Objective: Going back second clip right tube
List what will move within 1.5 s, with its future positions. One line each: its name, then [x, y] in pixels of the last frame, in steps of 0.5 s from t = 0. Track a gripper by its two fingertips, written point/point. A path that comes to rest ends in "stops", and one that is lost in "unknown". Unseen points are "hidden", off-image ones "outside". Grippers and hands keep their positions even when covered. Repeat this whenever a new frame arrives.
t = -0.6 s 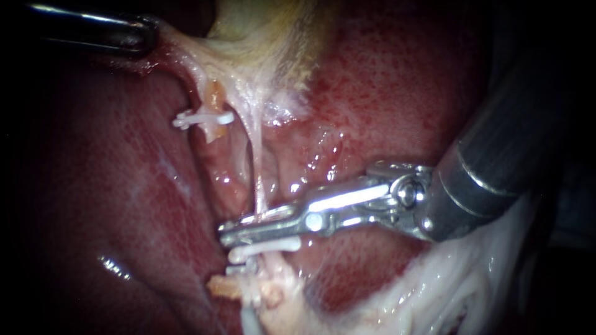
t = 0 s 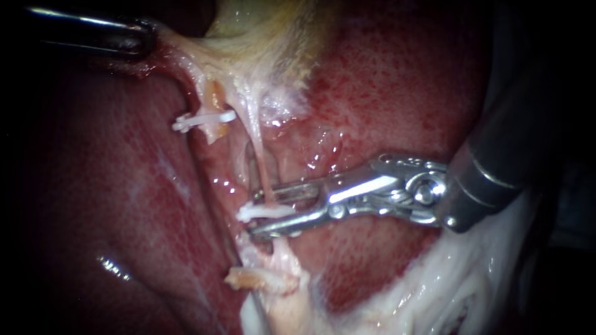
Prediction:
white surgical clip: [266, 213] [265, 214] [269, 216] [289, 220]
gallbladder: [259, 50] [259, 50] [264, 53] [282, 58]
left gripper: [154, 34]/[150, 47] [153, 36]/[149, 49] [163, 40]/[159, 53] [209, 73]/[204, 87]
right gripper: [251, 196]/[250, 231] [309, 167]/[305, 223] [360, 165]/[363, 225] [374, 163]/[378, 223]

